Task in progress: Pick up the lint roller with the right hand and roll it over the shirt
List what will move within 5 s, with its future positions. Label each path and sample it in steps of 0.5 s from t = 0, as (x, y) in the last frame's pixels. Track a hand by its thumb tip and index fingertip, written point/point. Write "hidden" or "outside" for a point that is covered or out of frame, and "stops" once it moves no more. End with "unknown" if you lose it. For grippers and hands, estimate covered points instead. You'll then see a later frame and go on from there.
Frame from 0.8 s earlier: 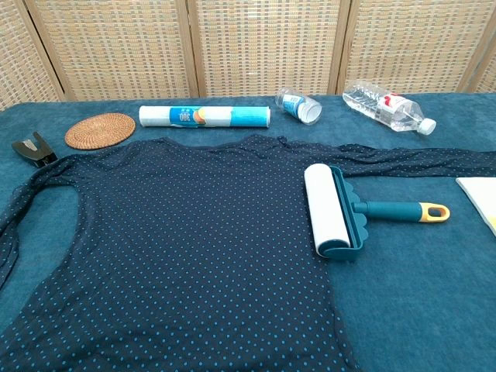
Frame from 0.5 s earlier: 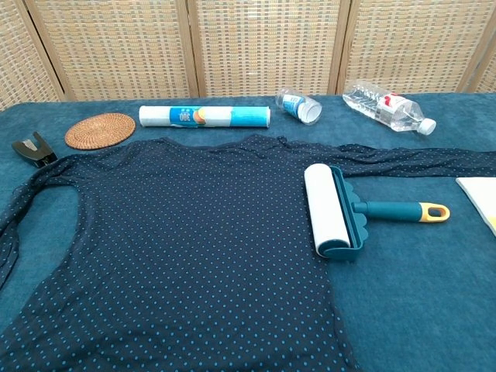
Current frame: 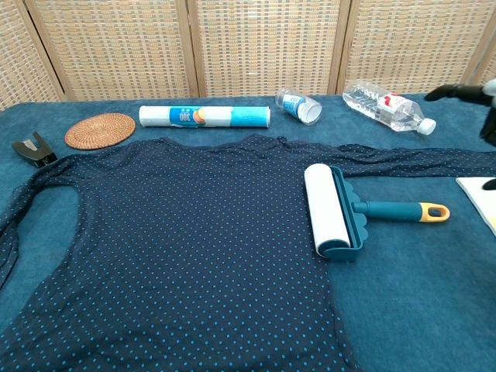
teal lint roller with white roll: (355, 211) (355, 211) (355, 211) (355, 211) (354, 210) (345, 198) (321, 158) (300, 159) (281, 181) (251, 218) (231, 252)
right robot hand: (483, 187)/(425, 98) (432, 206)/(398, 151) (391, 221)/(376, 195) (385, 222)/(372, 199) (380, 221)/(371, 201) (374, 201)/(363, 182) (352, 144)/(336, 130) (322, 134)/(304, 124) (297, 154)/(280, 144) (266, 193)/(247, 182) (245, 226)/(225, 215)

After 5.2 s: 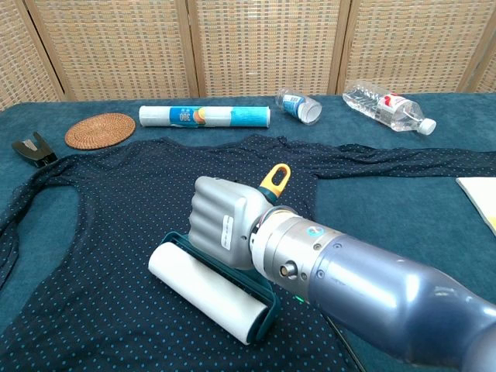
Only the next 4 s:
teal lint roller with white roll: (225, 265) (269, 215) (310, 181) (268, 221) (259, 235) (302, 199) (332, 182) (344, 185) (346, 186)
right robot hand: (239, 238)/(219, 226) (281, 190)/(262, 179) (323, 157)/(305, 146) (282, 201)/(264, 190) (272, 216)/(254, 204) (315, 178)/(297, 165) (348, 160)/(328, 147) (369, 151)/(332, 122) (450, 146)/(388, 80)

